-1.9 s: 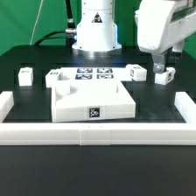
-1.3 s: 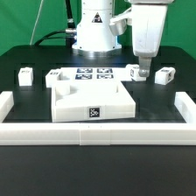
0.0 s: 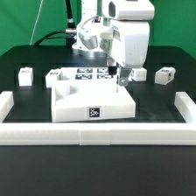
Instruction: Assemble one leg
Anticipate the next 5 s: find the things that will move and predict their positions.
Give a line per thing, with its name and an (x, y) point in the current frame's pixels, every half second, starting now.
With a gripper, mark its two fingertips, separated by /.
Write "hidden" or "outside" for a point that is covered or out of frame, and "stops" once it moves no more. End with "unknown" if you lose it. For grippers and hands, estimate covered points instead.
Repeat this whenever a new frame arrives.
white square tabletop: (91, 98) (91, 98) (91, 98) (91, 98) (91, 98) (91, 99) (91, 99) (110, 103) (134, 107) (144, 111) (144, 111)
gripper: (121, 85)/(112, 76) (108, 81)/(101, 73) (94, 84)/(90, 74) (92, 92)/(89, 81) (92, 94)/(89, 84) (90, 89)/(90, 88) (90, 89)/(90, 88) (101, 89)/(100, 88) (132, 95)/(132, 94) (142, 99)/(141, 98) (142, 99)/(142, 98)

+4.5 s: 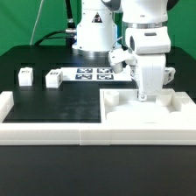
gripper: (142, 99)/(141, 98) (142, 99)/(142, 98) (144, 103)/(140, 94) (144, 105)/(139, 93) (145, 84)/(141, 74) (141, 72)/(139, 64) (131, 70)/(145, 63) (128, 69)/(153, 65) (129, 68)/(157, 67) (143, 66)/(165, 69) (144, 66)/(166, 70)

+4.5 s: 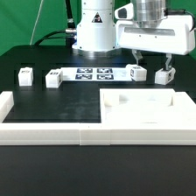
white table leg: (165, 76) (165, 76) (165, 76) (165, 76) (165, 76) (165, 76) (165, 76) (165, 76) (165, 76) (165, 70) (165, 59)
gripper: (143, 66)/(165, 69) (144, 66)/(166, 70) (146, 62)/(168, 66) (144, 62)/(166, 66) (150, 61)/(172, 65) (159, 67)/(182, 69) (158, 71)/(181, 74) (157, 72)/(178, 76) (162, 73)/(172, 75) (162, 73)/(172, 75) (162, 55)/(172, 56)

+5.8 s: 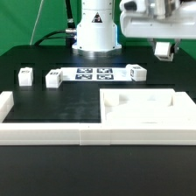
white table leg: (164, 51) (170, 45) (174, 44) (172, 47) (169, 50) (171, 54) (175, 58) (177, 64) (181, 71) (180, 76) (184, 87)
gripper: (160, 52)/(172, 52) (163, 44)/(176, 44) (172, 45)/(185, 43) (155, 46)/(168, 45) (156, 48)/(169, 47) (165, 57)/(178, 55) (167, 55)/(181, 53) (169, 66)/(183, 65) (172, 72)/(186, 71) (170, 75)/(185, 74) (175, 87)/(190, 86)

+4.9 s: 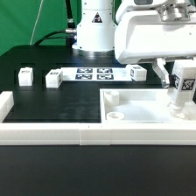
white table leg: (183, 85) (187, 92) (190, 92) (187, 94) (184, 96) (181, 98) stops
gripper: (173, 86)/(188, 84) (177, 93)/(192, 91) (180, 92)/(194, 91) (175, 94)/(190, 92) (172, 101)/(187, 99) (168, 102)/(188, 100) (162, 103)/(194, 100) (164, 86)/outside (165, 86)/outside (163, 89)/outside (167, 90)/(193, 86)

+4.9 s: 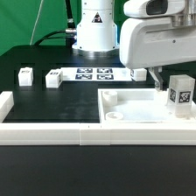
gripper: (164, 90)/outside (172, 89)/(188, 86) (173, 88)/(190, 88) (177, 86)/(191, 89) (177, 86)/(191, 90) (165, 87)/outside (157, 90)/outside (164, 91)/(194, 90) (171, 91)/(188, 90) (174, 90)/(190, 92) (178, 89)/(187, 93)

